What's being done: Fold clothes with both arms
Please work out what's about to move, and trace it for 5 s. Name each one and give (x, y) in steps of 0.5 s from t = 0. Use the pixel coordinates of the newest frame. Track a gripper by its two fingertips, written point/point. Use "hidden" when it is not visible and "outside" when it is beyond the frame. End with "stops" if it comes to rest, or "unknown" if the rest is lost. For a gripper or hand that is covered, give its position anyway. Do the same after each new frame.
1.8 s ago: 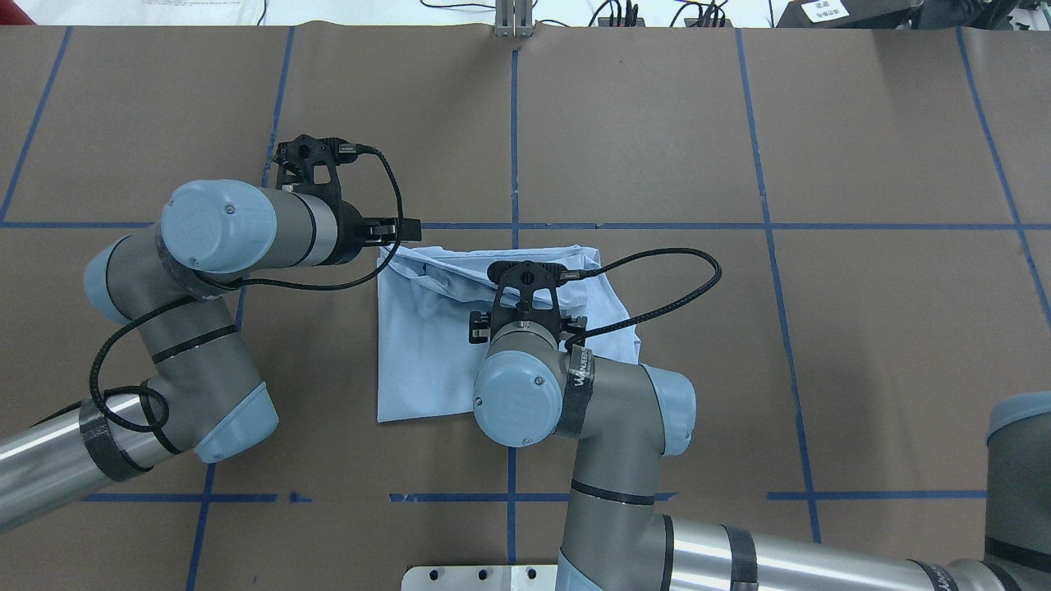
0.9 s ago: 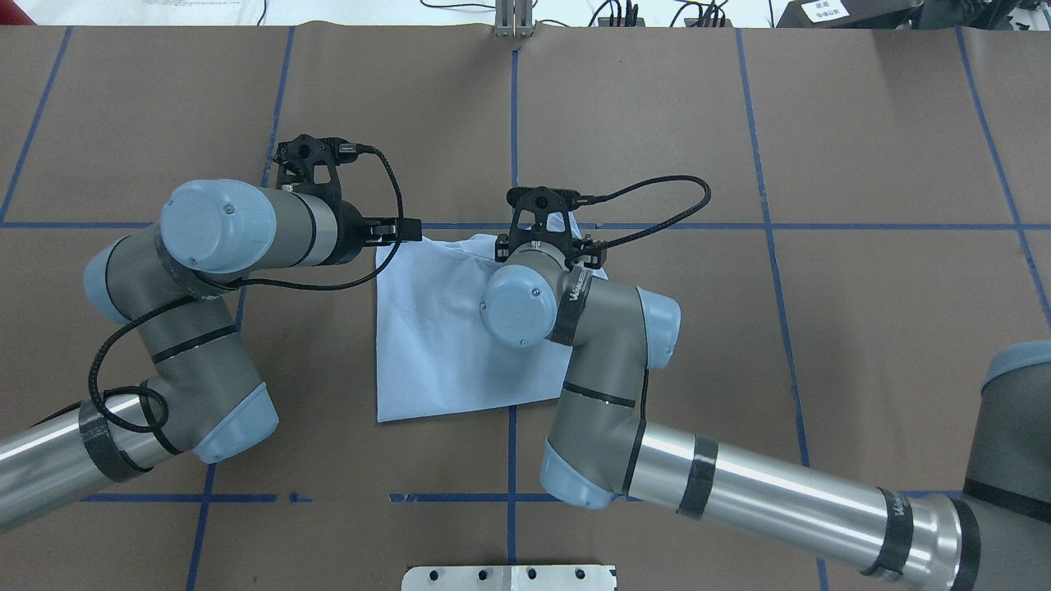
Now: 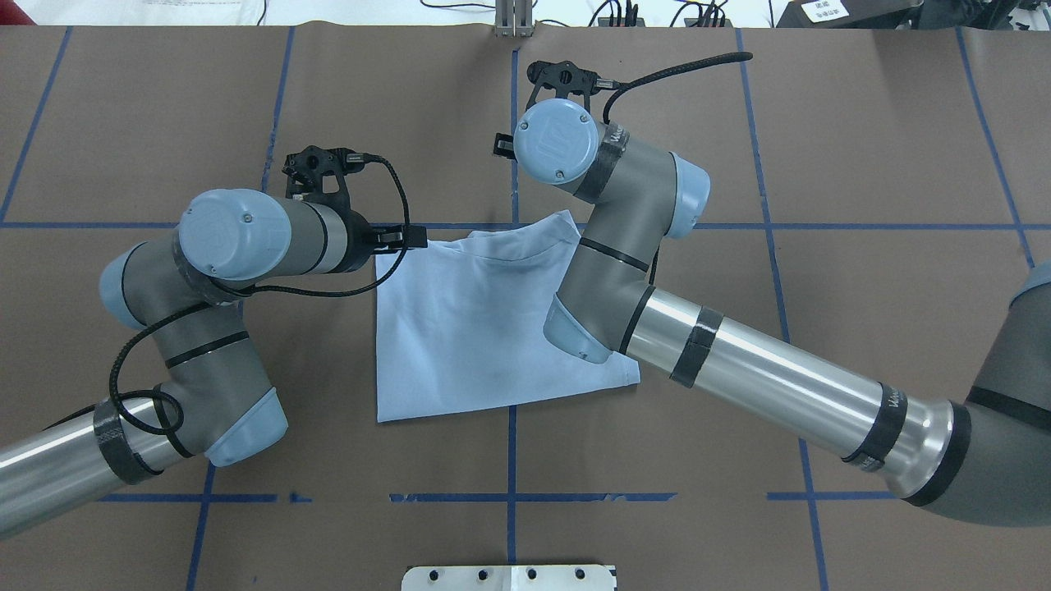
light blue shirt: (501, 320) (501, 320) (501, 320) (501, 320) (493, 314) (478, 304) stops
robot's left gripper: (362, 244)/(419, 241) (380, 250)/(422, 240) (399, 251)/(426, 241) (405, 249)/(419, 244) (398, 229)/(398, 229) (389, 219)/(390, 218) (361, 206)/(409, 199) (356, 206)/(410, 198) (356, 206)/(410, 198) (321, 217)/(377, 212) (143, 204)/(209, 220)
robot's right gripper: (518, 151)/(575, 162) (530, 163)/(587, 174) (533, 166)/(590, 177) (533, 166)/(590, 177) (535, 167)/(592, 178) (537, 171)/(593, 182) (514, 207)/(570, 216) (535, 221)/(590, 223) (584, 201)/(639, 198) (609, 190)/(668, 189) (769, 193)/(836, 183)

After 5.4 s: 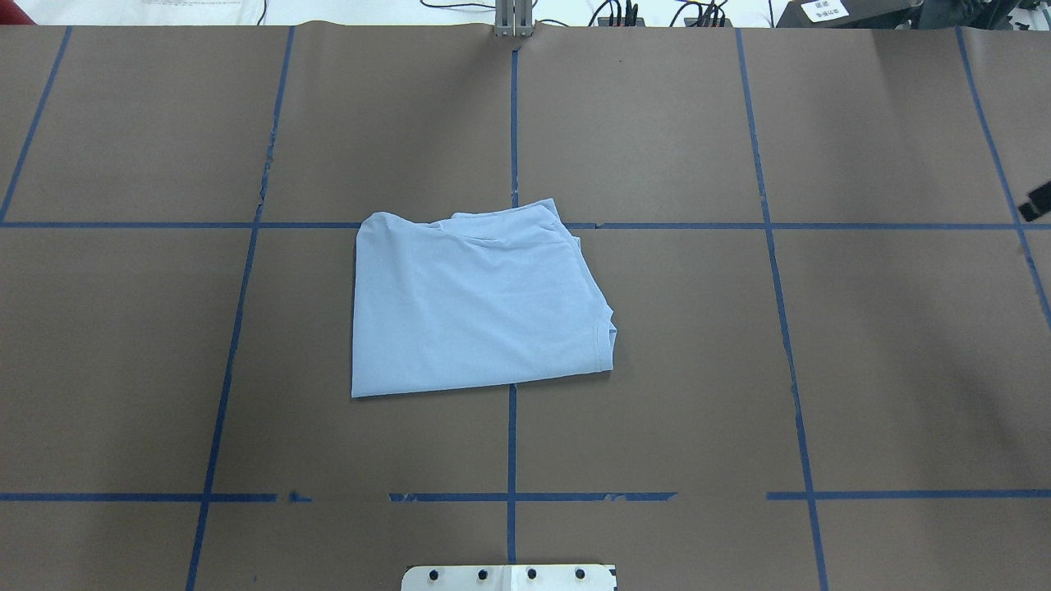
robot's left gripper: outside/(0, 188) outside outside outside outside outside outside outside outside stops
robot's right gripper: (985, 208)/(1049, 186) outside outside outside outside outside outside outside stops

